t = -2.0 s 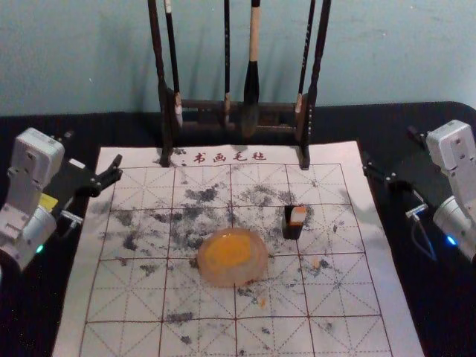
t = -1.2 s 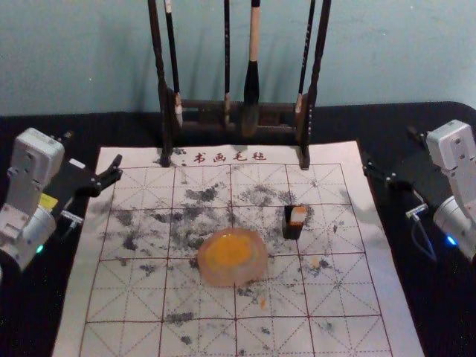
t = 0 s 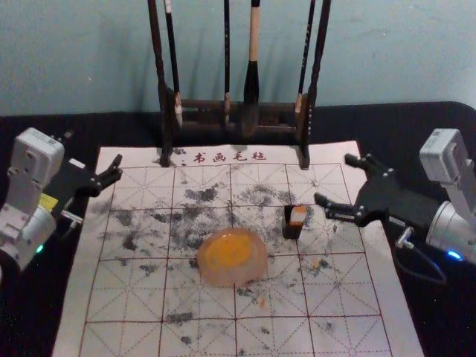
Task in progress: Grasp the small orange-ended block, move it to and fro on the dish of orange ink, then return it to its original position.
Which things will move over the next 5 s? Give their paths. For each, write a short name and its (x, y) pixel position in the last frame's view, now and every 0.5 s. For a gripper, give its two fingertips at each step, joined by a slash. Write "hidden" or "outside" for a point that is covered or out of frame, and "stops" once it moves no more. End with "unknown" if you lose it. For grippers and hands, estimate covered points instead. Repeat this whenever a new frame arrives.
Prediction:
small orange ink stick: (296, 222) (296, 222) (296, 222) (296, 222) (296, 222) (296, 222) (296, 222) (296, 222) (296, 217) (300, 195) (274, 187)
robot's right gripper: (316, 195)/(345, 157) (301, 226)/(315, 182) (291, 233)/(299, 187) (288, 232)/(295, 186) (286, 233)/(293, 187) (287, 236)/(293, 190) (287, 230)/(291, 196) (290, 218)/(291, 206) (290, 213)/(290, 206) (296, 188)/(297, 181) (272, 178)/(273, 171)

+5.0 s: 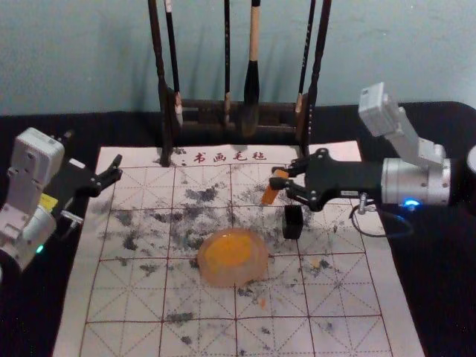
small orange ink stick: (274, 187) (241, 202) (235, 211) (230, 220) (231, 224) (236, 225) (242, 234) (238, 238) (226, 237) (221, 234) (225, 228)
robot's right gripper: (272, 178)/(273, 171) (237, 193)/(237, 186) (225, 209)/(225, 202) (223, 212)/(223, 205) (224, 216)/(224, 209) (229, 217)/(229, 210) (238, 225)/(237, 218) (233, 240)/(232, 233) (220, 238)/(219, 231) (210, 226)/(210, 219) (218, 220)/(218, 213)

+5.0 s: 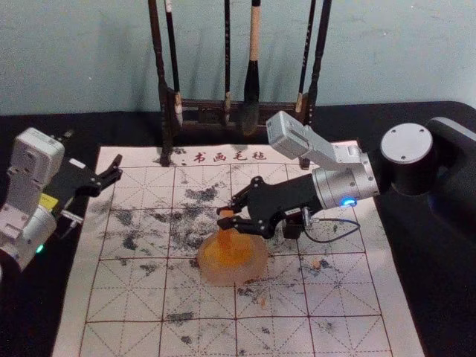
small orange ink stick: (225, 228) (237, 228) (243, 237) (235, 247) (224, 247) (218, 237) (225, 228) (236, 225) (242, 231) (234, 236) (226, 242)
robot's right gripper: (218, 220)/(218, 213) (230, 221)/(230, 214) (237, 228)/(237, 221) (229, 243)/(229, 236) (218, 240)/(217, 233) (210, 231)/(210, 224) (218, 221)/(218, 214) (229, 218)/(229, 211) (236, 222)/(235, 215) (234, 238)/(233, 231) (224, 242)/(223, 235)

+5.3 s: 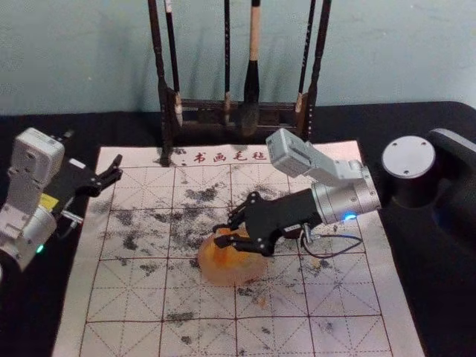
small orange ink stick: (222, 245) (219, 234) (228, 229) (234, 226) (243, 217) (268, 202) (289, 192) (300, 199) (302, 202) (298, 203) (295, 207)
robot's right gripper: (215, 239)/(214, 231) (211, 226)/(211, 219) (223, 220)/(222, 213) (228, 221)/(228, 214) (229, 205)/(228, 198) (250, 190)/(250, 182) (288, 187)/(289, 179) (300, 194)/(301, 187) (297, 193)/(298, 186) (293, 194)/(294, 188) (291, 199)/(292, 193)

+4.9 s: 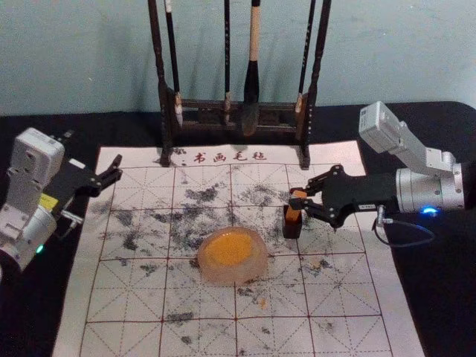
small orange ink stick: (295, 207) (295, 210) (295, 213) (295, 215) (295, 217) (295, 222) stops
robot's right gripper: (290, 199)/(291, 192) (290, 203)/(291, 196) (290, 207)/(291, 200) (290, 209)/(291, 203) (290, 210)/(291, 201) (286, 219)/(291, 192) (284, 225)/(292, 182) (300, 161)/(332, 124) (324, 184)/(364, 159) (327, 192)/(368, 170) (327, 192)/(367, 169)

